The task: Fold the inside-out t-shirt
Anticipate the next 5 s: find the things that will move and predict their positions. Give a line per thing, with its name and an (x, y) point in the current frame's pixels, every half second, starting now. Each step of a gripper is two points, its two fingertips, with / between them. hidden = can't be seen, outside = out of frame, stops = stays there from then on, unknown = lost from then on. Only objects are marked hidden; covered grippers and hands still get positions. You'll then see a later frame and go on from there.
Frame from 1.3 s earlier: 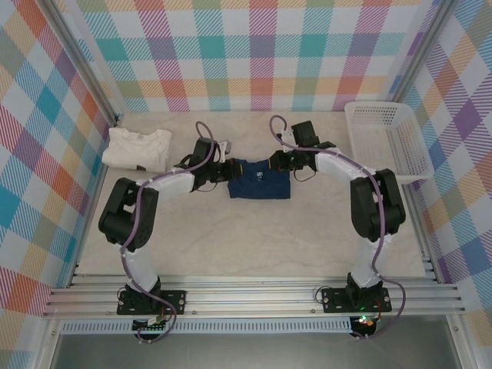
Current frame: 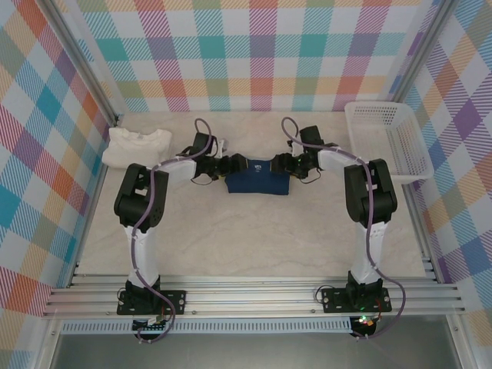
navy blue t-shirt: (258, 176) (260, 176) (244, 171) (210, 158) (170, 140) (153, 142) (145, 145) (141, 146) stops
robot's left gripper: (230, 173)/(246, 167) (244, 174)/(252, 171) (240, 172)/(242, 171) (194, 141)/(196, 141) (158, 120)/(160, 121) (142, 131)/(144, 132) (120, 142)/(132, 143) (100, 130)/(125, 126) (126, 167)/(152, 156) (140, 185)/(166, 178) (150, 173)/(176, 169)
robot's right gripper: (273, 169)/(286, 173) (273, 172)/(282, 175) (276, 168)/(289, 171) (281, 174)/(295, 177) (278, 175)/(291, 178) (277, 176)/(289, 179) (276, 178)/(289, 181) (279, 175)/(294, 176) (311, 167)/(340, 167) (323, 188)/(351, 185) (326, 180)/(352, 179)

